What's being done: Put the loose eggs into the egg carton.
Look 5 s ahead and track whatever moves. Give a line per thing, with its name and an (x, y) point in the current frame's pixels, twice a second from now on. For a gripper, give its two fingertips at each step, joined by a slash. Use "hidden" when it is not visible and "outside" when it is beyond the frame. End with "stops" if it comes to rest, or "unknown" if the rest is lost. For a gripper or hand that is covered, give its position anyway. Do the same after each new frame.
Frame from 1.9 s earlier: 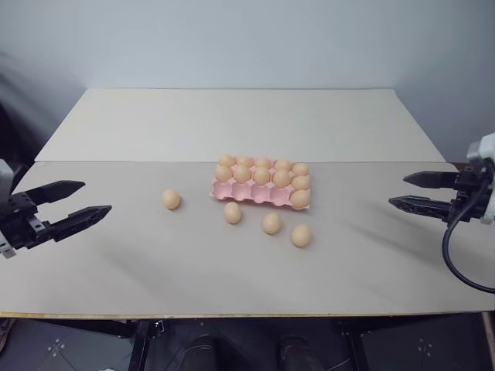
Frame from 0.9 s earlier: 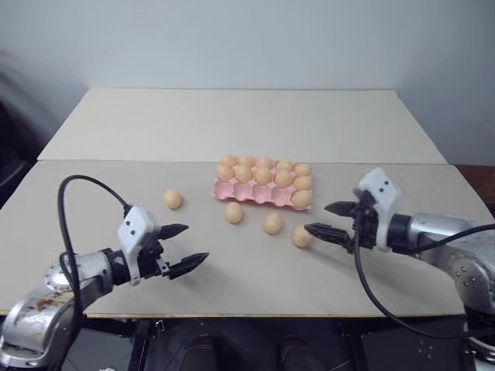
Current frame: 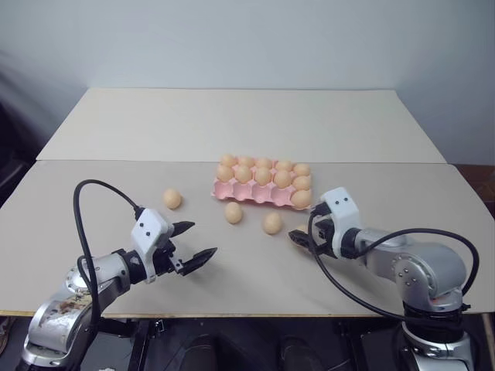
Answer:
beige egg: (302, 236) (309, 228) (301, 208) (290, 191) (280, 185) (279, 191) stops
left gripper: (195, 223)/(217, 248) (193, 221)/(216, 246) (191, 219)/(215, 244) (192, 218)/(217, 239) (194, 218)/(221, 237) (194, 218)/(221, 238) (190, 215)/(216, 237) (179, 213)/(201, 239) (177, 214)/(198, 241) (179, 222)/(199, 249) (179, 224)/(199, 250)
right gripper: (314, 223)/(288, 233) (316, 224)/(293, 233) (308, 206)/(286, 214) (297, 190)/(277, 196) (289, 182)/(266, 188) (289, 183)/(264, 190) (308, 196)/(287, 211) (381, 191)/(365, 217) (369, 197)/(358, 227) (306, 202)/(286, 225) (284, 208)/(260, 226)

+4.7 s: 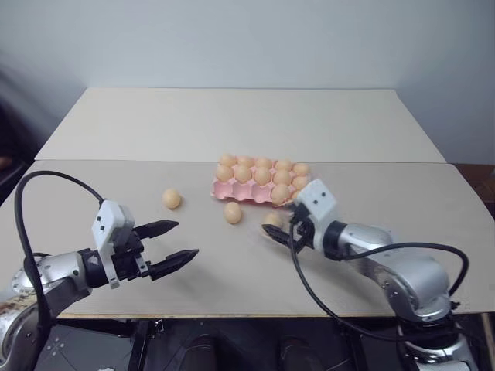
beige egg: (272, 223) (270, 222) (267, 221) (264, 219) (264, 215) (264, 206) (267, 209) (267, 209) (267, 209) (267, 208) (260, 195)
right gripper: (286, 206)/(261, 226) (282, 209)/(258, 226) (278, 212)/(255, 226) (274, 212)/(252, 225) (273, 211)/(252, 223) (273, 211)/(259, 224) (281, 207)/(264, 219) (278, 205)/(254, 221) (277, 203)/(255, 218) (276, 203)/(257, 214) (268, 190)/(251, 199)

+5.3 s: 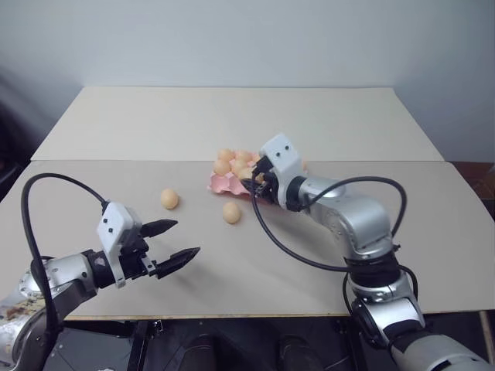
beige egg: (250, 177) (258, 180) (257, 186) (256, 188) (257, 188) (258, 188) (262, 188) stops
left gripper: (178, 222)/(200, 247) (179, 224)/(202, 249) (179, 224)/(202, 250) (160, 221)/(183, 248) (146, 211)/(170, 237) (153, 206)/(182, 227) (196, 212)/(232, 224) (214, 209)/(250, 217) (219, 207)/(257, 211) (222, 211)/(254, 215) (221, 210)/(243, 214)
right gripper: (260, 173)/(241, 181) (266, 176)/(248, 185) (269, 168)/(245, 179) (316, 176)/(296, 194) (369, 177)/(351, 198) (393, 177)/(378, 201) (378, 180)/(365, 207) (360, 187)/(346, 214) stops

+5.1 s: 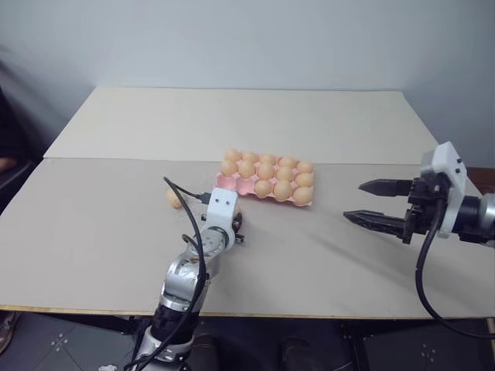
beige egg: (231, 210) hidden hidden hidden hidden (244, 185) stops
left gripper: (220, 210)/(241, 213) (235, 172)/(257, 174) (225, 183)/(245, 185) (228, 184)/(248, 186) (231, 185)/(251, 187) (214, 187)/(242, 191) (188, 190)/(224, 195) (148, 200)/(181, 214) (111, 198)/(138, 220) (111, 194)/(141, 213) (132, 194)/(163, 207)
right gripper: (358, 187)/(343, 213) (353, 183)/(338, 210) (353, 183)/(338, 210) (352, 185)/(337, 212) (353, 185)/(337, 213) (350, 184)/(334, 211) (345, 182)/(330, 209) (340, 179)/(326, 207) (342, 177)/(328, 204) stops

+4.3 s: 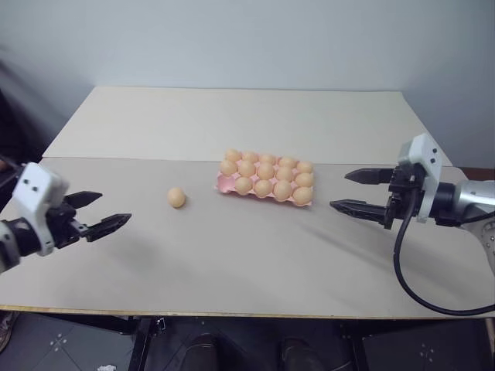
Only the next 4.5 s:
beige egg: (176, 197) (176, 197) (176, 197) (177, 196) (178, 185) (198, 178) (226, 178) (225, 180) stops
left gripper: (103, 194)/(131, 215) (124, 194)/(154, 209) (144, 194)/(177, 204) (162, 192)/(196, 197) (167, 180)/(196, 183) (189, 172)/(213, 175) (217, 172)/(239, 176) (214, 174)/(237, 178) (207, 166)/(238, 171) (157, 179)/(184, 196)
right gripper: (344, 176)/(329, 203) (344, 176)/(329, 203) (344, 175)/(329, 203) (345, 174)/(329, 202) (344, 175)/(329, 203) (344, 176)/(329, 204) (345, 177)/(330, 206) (346, 179)/(331, 208) (346, 177)/(331, 206) (374, 178)/(358, 204)

